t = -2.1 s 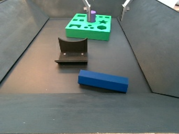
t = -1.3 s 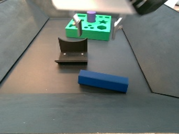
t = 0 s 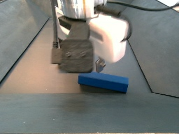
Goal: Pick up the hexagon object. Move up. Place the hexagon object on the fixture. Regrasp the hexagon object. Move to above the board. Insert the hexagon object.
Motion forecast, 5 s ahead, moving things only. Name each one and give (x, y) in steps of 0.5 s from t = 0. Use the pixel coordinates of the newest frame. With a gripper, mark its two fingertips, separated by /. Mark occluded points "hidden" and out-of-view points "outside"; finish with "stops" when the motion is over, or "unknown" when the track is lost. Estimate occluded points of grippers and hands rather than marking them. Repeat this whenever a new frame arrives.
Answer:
blue hexagonal prism: (103, 81) (103, 81) (103, 81) (103, 80) (103, 79) (104, 78) (105, 75) (107, 62) (107, 48) (98, 30) (89, 12)
gripper: (80, 56)/(98, 69) (85, 60)/(94, 77) (89, 64)/(91, 82) (94, 71)/(89, 89) (93, 75)/(90, 83) (93, 75)/(91, 83) (93, 72)/(91, 81) (93, 62)/(91, 71) (94, 48)/(92, 56) (92, 29)/(90, 36) (75, 10)/(77, 14)

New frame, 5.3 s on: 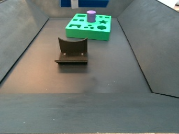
blue hexagonal prism: (84, 1) (79, 0) (75, 11) (73, 11) (72, 12) (72, 16) (73, 26) (74, 36) (74, 41) stops
gripper: (70, 3)/(73, 6) (67, 2)/(73, 5) (64, 16)/(74, 19) (63, 17)/(75, 19) (65, 17)/(77, 17) (66, 21)/(78, 20) (68, 40)/(78, 39) (68, 53)/(77, 53) (64, 53)/(80, 53) (60, 43)/(81, 43) (57, 29)/(80, 29)

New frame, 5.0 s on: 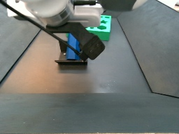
gripper: (57, 29)/(80, 29) (55, 6)/(79, 5) outside outside outside outside outside stops

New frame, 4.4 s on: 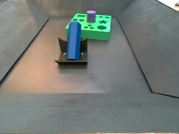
blue hexagonal prism: (74, 41) (74, 41) (74, 41) (74, 41) (74, 41) (74, 41) (74, 41) (74, 36) (76, 25) (77, 12) (78, 2)
gripper: outside outside outside outside (61, 4)/(85, 2) (63, 21)/(84, 20) (64, 34)/(83, 32) (70, 32)/(79, 32) (71, 20)/(81, 19) (71, 5)/(82, 5) outside

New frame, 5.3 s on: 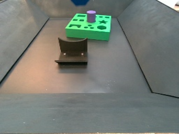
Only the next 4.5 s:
blue hexagonal prism: (79, 0) hidden hidden hidden hidden (101, 0) (102, 3) (103, 10) (102, 15) (101, 17)
gripper: outside outside outside outside outside outside outside (100, 2)/(107, 3) (100, 8)/(106, 9) (99, 8)/(104, 10)

